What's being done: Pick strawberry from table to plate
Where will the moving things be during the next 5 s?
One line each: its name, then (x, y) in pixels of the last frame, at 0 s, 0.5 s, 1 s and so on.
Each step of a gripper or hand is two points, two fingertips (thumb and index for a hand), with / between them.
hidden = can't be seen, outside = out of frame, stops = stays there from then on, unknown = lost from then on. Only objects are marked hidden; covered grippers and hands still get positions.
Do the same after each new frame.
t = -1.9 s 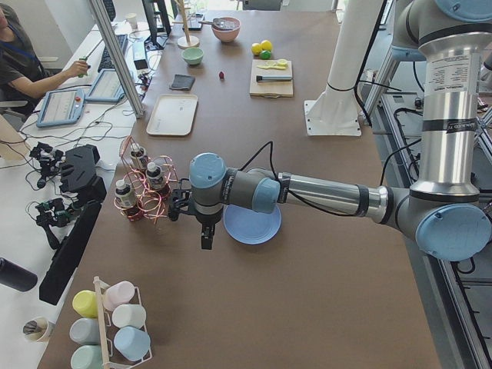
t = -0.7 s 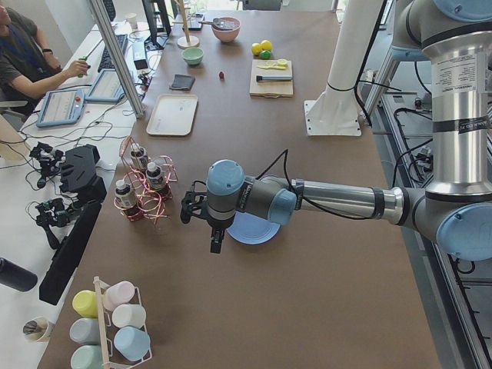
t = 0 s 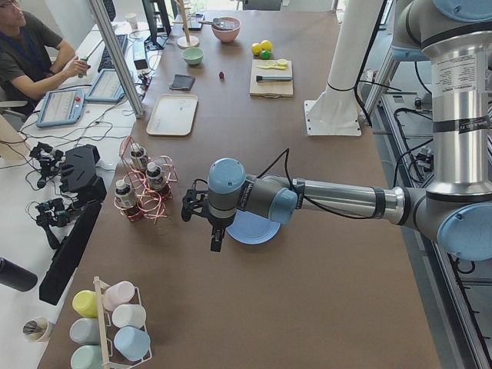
blue plate: (252, 219) (252, 219) (252, 219) (252, 219) (252, 219) (252, 219) (253, 217) (250, 207) (245, 184) (246, 152) (247, 120)
hand on the left: (85, 62)/(89, 67) (85, 63)/(89, 67) (84, 63)/(89, 67) (83, 62)/(88, 67) (83, 62)/(88, 67) (82, 62)/(88, 66) (78, 59)/(83, 62) stops
robot's left gripper: (216, 247)/(221, 221) (216, 246)/(222, 221) (219, 243)/(223, 219) (224, 251)/(227, 229) (232, 248)/(235, 229) (239, 249)/(242, 233) (243, 246)/(244, 237) (244, 238)/(244, 235) (235, 200)/(236, 199) (239, 151)/(239, 150) (250, 125)/(250, 125)
robot's right gripper: (247, 7)/(245, 0) (247, 7)/(245, 0) (247, 7)/(245, 0) (247, 8)/(244, 3) (246, 10)/(243, 5) (246, 11)/(243, 6) (245, 11)/(243, 6) (245, 11)/(242, 6) (244, 12)/(241, 6) (239, 18)/(237, 13) (238, 21)/(235, 17)

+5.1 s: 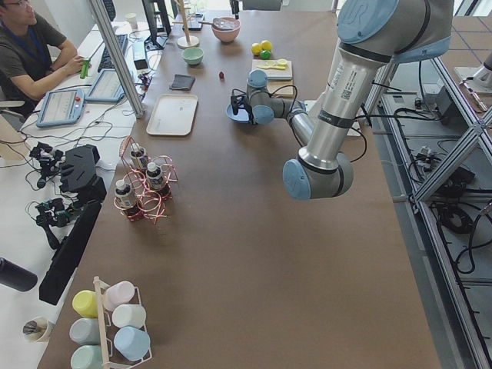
red strawberry: (221, 75) (221, 75) (221, 75) (221, 75) (221, 75) (221, 75) (228, 84) (236, 94) (243, 103) (247, 109) (248, 112)
robot's left gripper: (250, 125)/(250, 124) (247, 128)/(246, 124) (244, 133)/(241, 117) (236, 142)/(234, 125) (230, 150)/(230, 133) (230, 149)/(229, 132) (230, 148)/(230, 130) (230, 151)/(230, 134) (216, 169)/(220, 151) (214, 174)/(219, 156) (214, 174)/(219, 156)
robot's right gripper: (238, 22)/(235, 17) (236, 24)/(233, 19) (231, 32)/(229, 27) (222, 60)/(221, 54) (220, 79)/(219, 71) (221, 80)/(220, 74) (221, 79)/(220, 76) (227, 87)/(227, 85) (244, 107)/(244, 104) (247, 114)/(247, 111) (246, 115)/(247, 111)

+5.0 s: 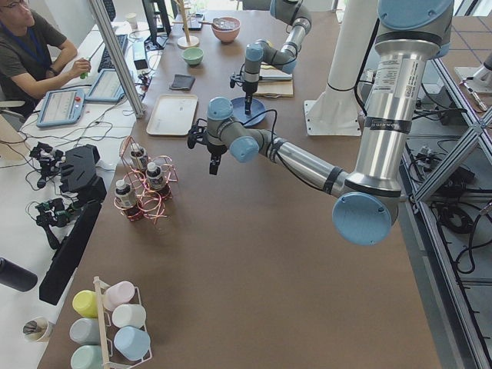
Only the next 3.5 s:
robot's left gripper: (214, 174)/(219, 156) (213, 176)/(217, 158) (211, 199)/(218, 179) (221, 225)/(226, 202) (225, 242)/(230, 217) (227, 245)/(231, 221) (225, 250)/(229, 226) (223, 259)/(227, 233)
robot's right gripper: (246, 115)/(247, 111) (239, 98)/(241, 90) (236, 51)/(235, 46) (240, 17)/(239, 12) (245, 6)/(242, 1) stops

